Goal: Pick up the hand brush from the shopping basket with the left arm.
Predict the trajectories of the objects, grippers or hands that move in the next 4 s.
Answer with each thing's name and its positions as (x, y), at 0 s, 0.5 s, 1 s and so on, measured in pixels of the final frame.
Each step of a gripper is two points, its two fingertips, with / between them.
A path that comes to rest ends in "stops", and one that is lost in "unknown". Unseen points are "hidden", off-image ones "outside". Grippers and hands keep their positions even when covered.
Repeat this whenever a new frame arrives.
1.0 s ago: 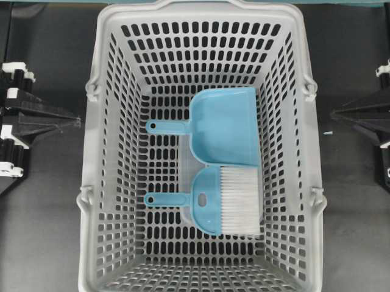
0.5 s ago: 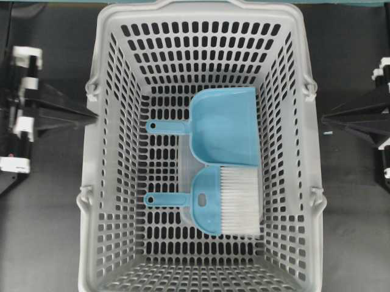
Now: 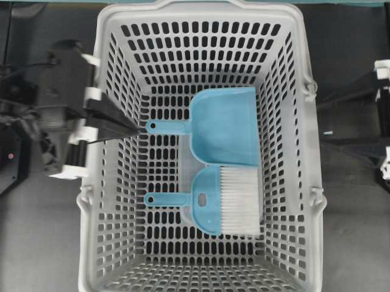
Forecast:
blue hand brush: (214, 200) (214, 200) (214, 200) (214, 200) (214, 200) (214, 200) (216, 200) (222, 186) (222, 177)
robot's left gripper: (141, 131)/(141, 136) (163, 127)/(161, 169) (179, 168)/(176, 214) (175, 177)/(174, 221) (172, 182)/(170, 222) (172, 195)/(172, 209) (173, 194)/(172, 209) (173, 182)/(172, 200) (166, 172)/(165, 191)
robot's right gripper: (331, 153)/(328, 103) (331, 154)/(328, 102) (332, 154)/(329, 102) (333, 155)/(330, 103) (334, 156)/(331, 104) (334, 157)/(331, 106) (333, 158)/(330, 108) (336, 157)/(333, 107) (338, 157)/(334, 107)

